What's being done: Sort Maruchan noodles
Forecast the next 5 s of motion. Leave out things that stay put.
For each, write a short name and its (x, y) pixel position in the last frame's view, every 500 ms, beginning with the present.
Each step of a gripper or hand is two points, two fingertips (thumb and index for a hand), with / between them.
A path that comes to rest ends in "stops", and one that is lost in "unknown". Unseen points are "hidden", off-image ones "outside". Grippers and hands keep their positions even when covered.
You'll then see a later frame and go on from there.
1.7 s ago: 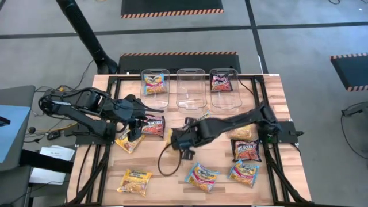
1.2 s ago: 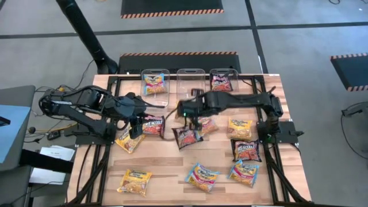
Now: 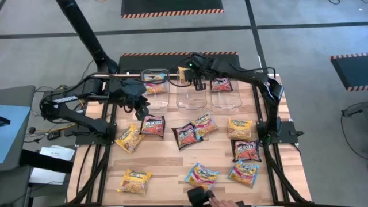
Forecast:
human hand: (210, 205)/(210, 198) (211, 203)/(211, 193) (210, 201)/(210, 191) (209, 200)/(209, 189) (210, 199)/(209, 188) outside outside outside outside outside outside
robot's left gripper: (148, 100)/(150, 103) (147, 95)/(149, 98) (147, 86)/(149, 89) (146, 85)/(149, 88) (146, 85)/(148, 88) (145, 83)/(148, 87) (146, 85)/(149, 90) (147, 98)/(150, 104) (144, 110)/(147, 114) (144, 116)/(148, 119) (147, 120)/(151, 122)
robot's right gripper: (193, 72)/(193, 72) (193, 73)/(193, 73) (193, 75)/(193, 75) (193, 77)/(193, 75) (194, 76)/(194, 73) (191, 69)/(191, 64) (196, 60)/(198, 55) (201, 69)/(203, 64) (200, 80)/(203, 76) (200, 86)/(203, 82) (198, 91)/(202, 87)

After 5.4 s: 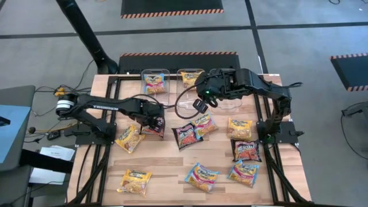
black and red noodle packet: (152, 125) (152, 126) (153, 126) (156, 126) (158, 126) (159, 125) stops
robot's left gripper: (149, 124)/(154, 126) (149, 126)/(154, 129) (151, 129)/(152, 129) (153, 132)/(153, 132) (155, 127)/(155, 127) (154, 124)/(154, 124) (155, 123)/(155, 123) (155, 124)/(155, 124) (155, 123)/(155, 123) stops
robot's right gripper: (199, 93)/(202, 88) (201, 94)/(204, 90) (201, 94)/(204, 90) (201, 94)/(204, 90) (199, 104)/(202, 100) (186, 110)/(192, 104) (174, 120)/(181, 114) (171, 117)/(177, 113) (167, 113)/(173, 110) stops

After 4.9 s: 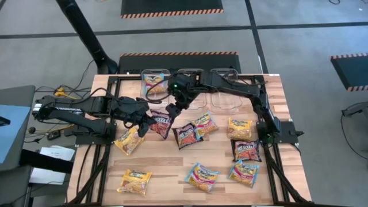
black and red noodle packet: (160, 124) (160, 123) (159, 124) (157, 124) (167, 119) (185, 110) (194, 99) (198, 92) (219, 85) (224, 86) (226, 87)
robot's left gripper: (157, 122)/(157, 122) (157, 121)/(157, 121) (157, 121)/(157, 121) (157, 119)/(157, 119) (156, 118)/(156, 118) (152, 110)/(152, 110) (147, 101)/(147, 101) (146, 98)/(146, 98) (145, 93)/(145, 93) stops
robot's right gripper: (169, 116)/(175, 111) (164, 117)/(167, 110) (162, 124)/(162, 115) (160, 123)/(160, 122) (168, 123)/(168, 123) (187, 109)/(187, 109) (199, 95)/(199, 95) (202, 87)/(202, 87) (219, 82)/(219, 82) (230, 79)/(230, 79) (230, 82)/(230, 82)

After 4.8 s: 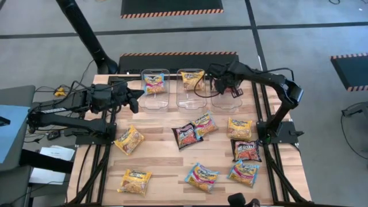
human hand: outside outside outside (240, 206)/(245, 199) (243, 206)/(246, 201) (245, 206)/(248, 202) (247, 206)/(250, 203) (249, 206)/(252, 205) outside outside outside
robot's left gripper: (144, 91)/(144, 91) (144, 91)/(144, 91) (144, 91)/(144, 91) (144, 91)/(144, 91) (145, 91)/(145, 91) (145, 91)/(145, 91) (143, 89)/(144, 89) (140, 84)/(143, 87) (144, 83)/(147, 86) (145, 82)/(147, 86) (145, 98)/(145, 102)
robot's right gripper: (233, 81)/(232, 81) (227, 84)/(227, 83) (225, 83)/(224, 82) (226, 84)/(225, 81) (227, 85)/(226, 80) (228, 86)/(227, 81) (229, 87)/(227, 82) (229, 84)/(228, 79) (222, 79)/(223, 73) (218, 86)/(220, 80) (211, 111)/(214, 106)

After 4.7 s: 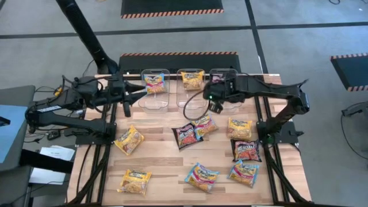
robot's left gripper: (146, 87)/(147, 91) (144, 105)/(144, 109) (147, 119)/(147, 123) (149, 127)/(149, 131) (149, 127)/(149, 131) (149, 127)/(149, 131) (149, 127)/(149, 131) (149, 127)/(148, 131) (149, 127)/(148, 131) (148, 126)/(148, 130) (149, 123)/(149, 128)
robot's right gripper: (215, 94)/(217, 88) (210, 124)/(213, 119) (207, 154)/(211, 145) (206, 172)/(209, 163) (209, 174)/(212, 168) (207, 181)/(211, 173) (203, 175)/(207, 167) (203, 174)/(207, 167) (205, 180)/(209, 172) (207, 181)/(209, 178) (208, 176)/(208, 175)

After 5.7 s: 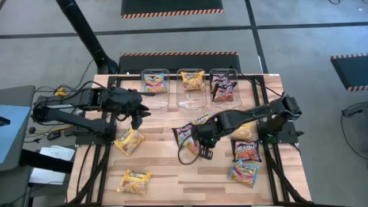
blue and pink noodle packet: (197, 144) (195, 128) (195, 112) (193, 106) (192, 103) (192, 101) (192, 101) (192, 101) stops
robot's left gripper: (150, 109)/(151, 113) (151, 98)/(154, 102) (170, 94)/(173, 96) (181, 95)/(183, 97) (184, 98)/(186, 99) (185, 99)/(187, 101) (185, 98)/(187, 100) (185, 101)/(186, 103) (185, 99)/(187, 100) (187, 98)/(187, 98) (186, 96)/(186, 96)
robot's right gripper: (203, 146)/(203, 146) (202, 126)/(202, 125) (200, 110)/(200, 109) (197, 103)/(197, 103) (195, 101)/(195, 101) (194, 100)/(194, 100) (196, 102)/(196, 102) (193, 101)/(193, 101) (192, 101)/(192, 101) (193, 101)/(193, 100) (194, 101)/(193, 96)

